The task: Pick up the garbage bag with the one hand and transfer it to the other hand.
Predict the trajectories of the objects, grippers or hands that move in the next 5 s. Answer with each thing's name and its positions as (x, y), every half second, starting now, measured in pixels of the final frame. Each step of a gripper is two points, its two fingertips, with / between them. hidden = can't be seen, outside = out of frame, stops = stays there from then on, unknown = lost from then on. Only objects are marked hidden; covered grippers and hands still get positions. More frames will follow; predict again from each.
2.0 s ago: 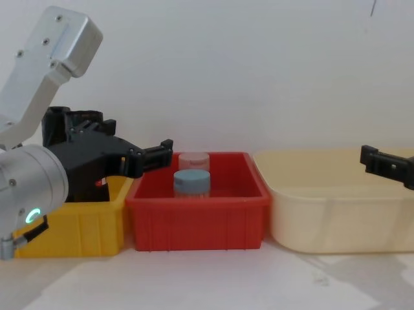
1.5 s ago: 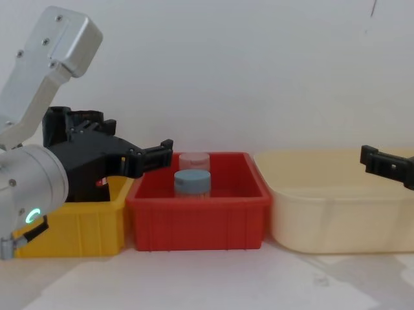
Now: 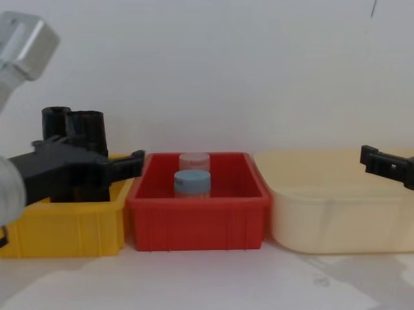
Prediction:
black garbage bag roll: (89, 170) (89, 170) (89, 170) (89, 170) (88, 170) (87, 169) (87, 165) (99, 105) (145, 61) (192, 53) (227, 63)
left gripper: (140, 160)/(39, 149) (128, 159)/(39, 148) (116, 159)/(38, 148) (103, 158)/(38, 147) (106, 153)/(52, 145) (109, 148)/(67, 143) (107, 142)/(67, 138) (117, 80)/(76, 79) (161, 27)/(126, 29) (211, 21)/(182, 23) (249, 37)/(224, 38)
right gripper: (364, 155)/(413, 144) (364, 155)/(413, 144) (364, 155)/(413, 144) (364, 155)/(413, 144) (364, 155)/(413, 144) (364, 155)/(413, 144) (364, 155)/(413, 144) (364, 155)/(413, 144) (363, 155)/(413, 144) (346, 148)/(401, 137) (317, 144)/(371, 132)

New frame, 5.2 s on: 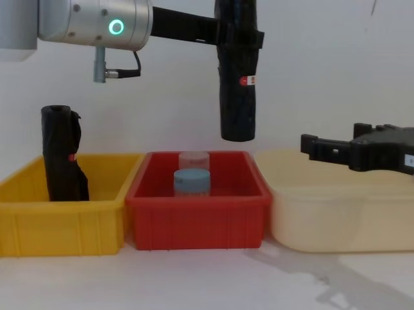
black garbage bag roll: (237, 66) (249, 71) (261, 76) (265, 84) (268, 90) (270, 94) (274, 97) (285, 96) (310, 87) (310, 159) (305, 184)
left gripper: (261, 40)/(236, 41) (272, 43)/(249, 43) (284, 45)/(262, 46) (289, 53)/(267, 53) (291, 59)/(268, 59) (292, 64)/(268, 63) (292, 67)/(267, 66) (289, 67)/(259, 65) (265, 50)/(221, 55) (226, 38)/(180, 48) (211, 35)/(166, 46)
right gripper: (304, 144)/(356, 132) (283, 142)/(333, 130) (261, 140)/(311, 128) (244, 135)/(292, 127) (241, 130)/(284, 124) (246, 126)/(281, 122) (252, 122)/(281, 119) (260, 117)/(289, 116) (288, 106)/(316, 106) (302, 107)/(342, 106) (290, 115)/(335, 112)

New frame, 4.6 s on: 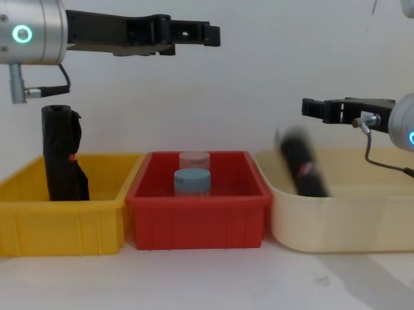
black garbage bag roll: (309, 178) (304, 185) (299, 193) (297, 196) stops
left gripper: (217, 36)/(172, 47) (209, 34)/(164, 46) (201, 32)/(156, 45) (197, 32)/(153, 45) stops
right gripper: (305, 107)/(347, 106) (286, 117)/(332, 113) (267, 127)/(316, 121) (242, 139)/(291, 132) (215, 153)/(262, 144) (198, 167)/(241, 154) (183, 176)/(223, 160) (177, 176)/(205, 165) (168, 179)/(193, 168) (170, 178)/(194, 169) (172, 178)/(195, 170)

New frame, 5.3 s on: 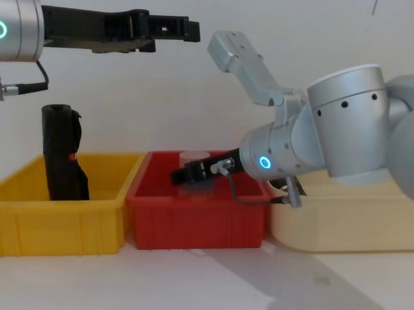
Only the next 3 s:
toothpick jar with blue lid: (196, 196) (232, 153) (268, 110) (328, 133) (390, 187) stops
right gripper: (173, 178)/(196, 171) (212, 130)/(235, 125) (250, 83)/(274, 80) (282, 63)/(310, 60) (299, 65)/(334, 63) (265, 89)/(316, 85) (230, 108)/(282, 99)

